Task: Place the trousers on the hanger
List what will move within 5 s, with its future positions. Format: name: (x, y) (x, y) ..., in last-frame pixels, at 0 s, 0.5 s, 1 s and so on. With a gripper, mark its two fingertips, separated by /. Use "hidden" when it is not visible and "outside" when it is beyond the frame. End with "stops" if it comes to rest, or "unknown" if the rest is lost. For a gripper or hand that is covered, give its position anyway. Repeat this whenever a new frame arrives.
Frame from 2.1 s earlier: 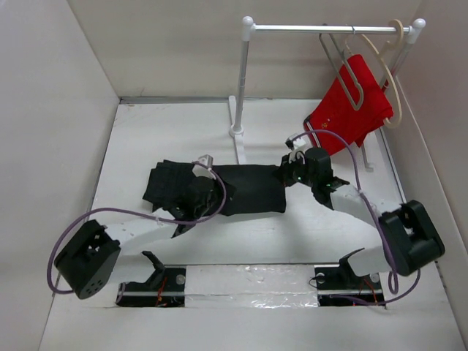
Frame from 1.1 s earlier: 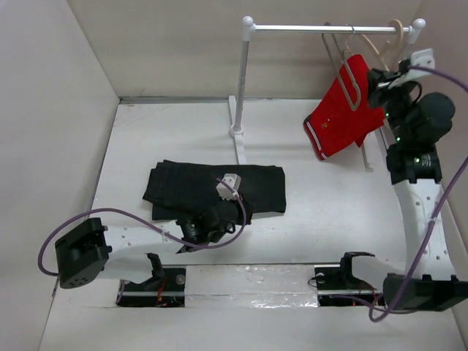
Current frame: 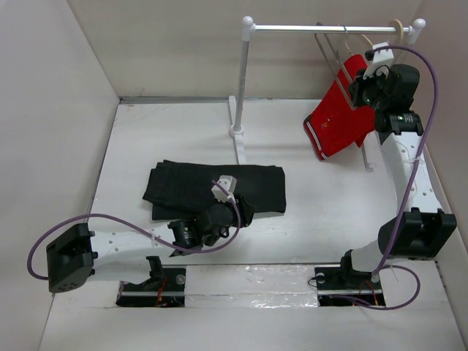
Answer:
grey hanger: (337, 66) (341, 56) (332, 93) (313, 122) (304, 133) (303, 140) (309, 149) (306, 164) (293, 178) (285, 183) (282, 183)
robot's left gripper: (247, 205)/(253, 206) (253, 196)/(264, 198) (274, 161)/(285, 163) (296, 133)/(307, 133) (303, 143)/(313, 142) (304, 148)/(311, 148) (307, 152)/(309, 152) (300, 167)/(300, 167) (289, 192)/(289, 192) (279, 188)/(279, 188) (277, 188)/(277, 188)
robot's right gripper: (348, 85)/(349, 85) (352, 82)/(354, 82) (344, 113)/(346, 113) (327, 146)/(328, 146) (315, 158)/(315, 157) (313, 163)/(314, 162) (302, 171)/(314, 167) (318, 174)/(318, 174) (300, 183)/(300, 183) (288, 194)/(291, 193) (283, 191)/(284, 190)

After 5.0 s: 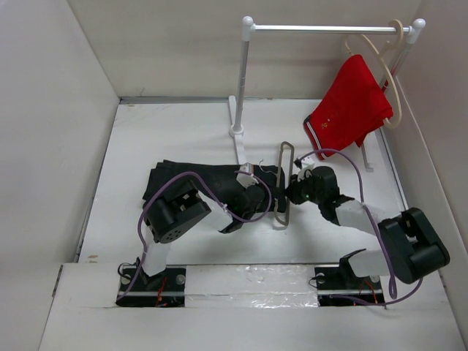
black trousers: (215, 189) (215, 189) (215, 189) (226, 189) (240, 189) (255, 189) (264, 188) (274, 187) (273, 188) (273, 187) (271, 190)
grey hanger: (282, 183) (282, 181) (281, 181) (282, 180) (283, 179) (287, 183) (284, 188) (275, 186) (272, 186) stops
robot's left gripper: (277, 188)/(277, 188) (276, 187)/(276, 187) (275, 187)/(275, 187) (275, 188)/(275, 188) (274, 186)/(274, 186) (277, 191)/(277, 191) (278, 192)/(278, 192) (268, 192)/(268, 192) (264, 192)/(265, 192) (263, 191)/(263, 191) (264, 188)/(264, 188)
robot's right gripper: (283, 191)/(284, 190) (278, 190)/(283, 188) (276, 188)/(286, 184) (279, 188)/(279, 188) (311, 184)/(311, 184) (322, 186)/(322, 186) (328, 175)/(328, 175) (343, 175)/(343, 175) (343, 180)/(343, 180) (345, 180)/(345, 180) (333, 180)/(347, 182)

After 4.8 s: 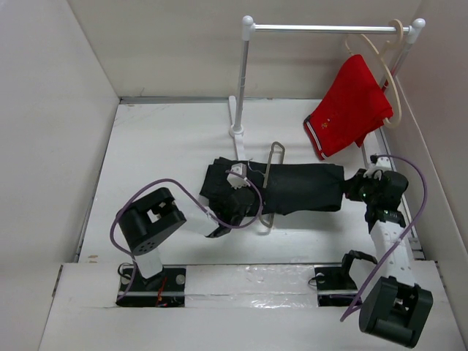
black trousers: (273, 187) (269, 195) (268, 201) (269, 203) (269, 202) (269, 199) (270, 196) stops
grey hanger: (270, 184) (273, 186) (276, 187) (278, 188) stops
robot's left gripper: (263, 188)/(263, 188) (265, 189)/(265, 189) (270, 191)/(270, 191) (270, 193)/(270, 193) (269, 196)/(269, 196) (270, 195)/(273, 196) (271, 186)/(280, 190) (277, 179)/(290, 184) (258, 177)/(268, 182) (266, 163)/(275, 164) (278, 168)/(286, 168)
robot's right gripper: (343, 181)/(343, 181) (318, 171)/(318, 171) (271, 183)/(280, 181) (269, 184)/(279, 183) (269, 184)/(273, 184) (271, 183)/(274, 183) (276, 187)/(277, 186) stops

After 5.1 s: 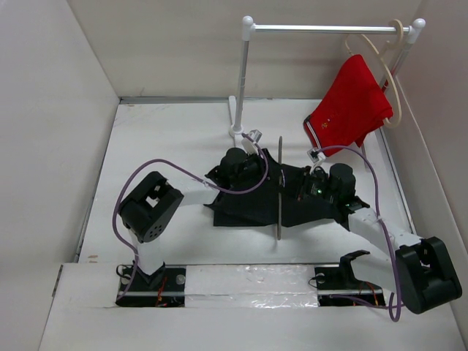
black trousers: (272, 195) (272, 195) (269, 195) (267, 196) (266, 195) (264, 193) (263, 188) (265, 180) (271, 168) (281, 164) (281, 164)
grey hanger: (280, 187) (279, 186) (277, 186) (275, 186) (276, 185) (279, 182) (280, 174) (282, 164) (287, 151) (291, 146) (290, 146)
robot's left gripper: (281, 169)/(285, 169) (284, 168)/(285, 168) (279, 166)/(279, 165) (278, 167)/(278, 167) (279, 166)/(279, 166) (282, 164)/(283, 163) (276, 148)/(282, 146) (268, 137)/(279, 138) (253, 130)/(266, 136) (250, 140)/(263, 150) (264, 144)/(273, 156)
robot's right gripper: (275, 188)/(277, 187) (272, 189)/(279, 185) (271, 197)/(278, 192) (271, 204)/(275, 201) (264, 212)/(268, 208) (272, 209)/(273, 208) (273, 204)/(274, 203) (277, 191)/(278, 190) (281, 173)/(282, 172) stops

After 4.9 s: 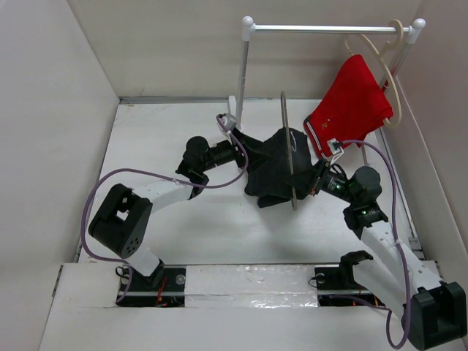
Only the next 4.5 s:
black trousers: (280, 167) (287, 139) (301, 108) (311, 87) (317, 75) (323, 76) (320, 85) (314, 96) (321, 89) (315, 96)
grey hanger: (290, 150) (294, 120) (305, 89) (316, 69) (323, 56) (326, 56) (327, 59) (328, 63) stops
robot's left gripper: (263, 144)/(272, 156) (259, 150)/(264, 154) (257, 175)/(258, 176) (258, 189)/(259, 189) (258, 194)/(259, 194) (257, 194)/(259, 194) (256, 193)/(258, 194) (251, 187)/(255, 189) (249, 180)/(255, 181) (232, 167)/(244, 168)
robot's right gripper: (283, 176)/(283, 176) (284, 152)/(284, 153) (292, 104)/(292, 105) (302, 75)/(302, 77) (311, 62)/(311, 63) (313, 63)/(313, 65) (316, 58)/(317, 65) (328, 68)/(335, 74) (336, 81)/(354, 85) (341, 123)/(352, 119)

